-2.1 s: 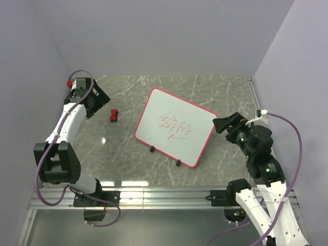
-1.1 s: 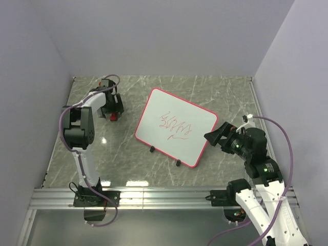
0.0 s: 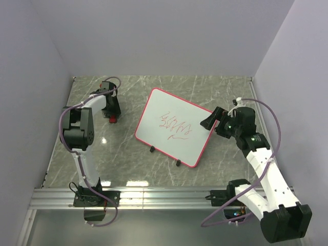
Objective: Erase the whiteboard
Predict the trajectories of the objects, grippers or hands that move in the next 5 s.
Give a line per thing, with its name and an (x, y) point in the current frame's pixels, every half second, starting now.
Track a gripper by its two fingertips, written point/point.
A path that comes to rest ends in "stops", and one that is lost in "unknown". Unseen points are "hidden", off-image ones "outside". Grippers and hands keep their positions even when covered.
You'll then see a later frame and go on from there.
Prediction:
red eraser: (113, 117) (114, 118) (138, 102) (165, 117) (184, 132) (165, 126) (179, 127) (177, 127) (154, 121) (171, 115) (168, 109)
red-framed whiteboard: (176, 127) (176, 127) (176, 127) (174, 126) (173, 124) (173, 122) (173, 121) stops
robot's left gripper: (111, 117)/(118, 115) (113, 118)/(116, 117) (137, 101)/(141, 100) (181, 120)/(185, 120) (183, 130)/(187, 130) (156, 125)/(160, 124) (185, 128)/(189, 128) (169, 125)/(172, 125) (151, 120)/(154, 119) (180, 118)/(183, 118) (160, 106)/(163, 105)
robot's right gripper: (202, 122)/(215, 128) (205, 113)/(218, 119) (205, 110)/(213, 114) (204, 117)/(204, 117) (203, 118)/(203, 118) (201, 118)/(202, 118) (202, 117)/(203, 117) (203, 117)/(203, 117) (203, 117)/(203, 117) (203, 119)/(204, 119) (204, 120)/(204, 120)

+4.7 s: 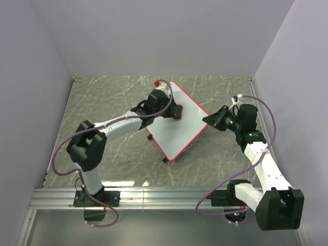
red eraser: (178, 112) (159, 107) (169, 109) (168, 107) (178, 101) (166, 107) (172, 103) (175, 101) (150, 96) (137, 112) (129, 126)
robot's left gripper: (177, 111)/(180, 111) (158, 107)/(161, 106) (182, 110)/(185, 110) (168, 107)/(171, 107) (178, 101)/(181, 101) (165, 107)/(168, 107) (169, 101)/(172, 101) (181, 101)/(183, 101) (147, 90)/(150, 89) (136, 113)/(140, 112) (127, 124)/(130, 123)
robot's right gripper: (204, 119)/(204, 120) (204, 120)/(204, 120) (203, 119)/(204, 120) (203, 120)/(204, 120) (203, 120)/(204, 121) (203, 120)/(203, 121) (203, 121)/(203, 121) (202, 120)/(202, 121) (205, 114)/(205, 114) (205, 123)/(206, 123) (206, 132)/(206, 132)

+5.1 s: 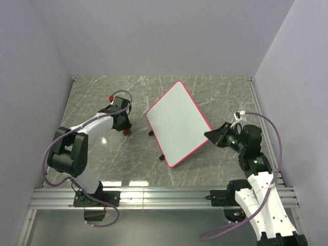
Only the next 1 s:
robot's left gripper: (125, 128)/(128, 127) (118, 133)/(130, 129) (117, 133)/(132, 128)
robot's right gripper: (205, 134)/(206, 134) (204, 137)/(209, 139) (208, 132)/(220, 135)

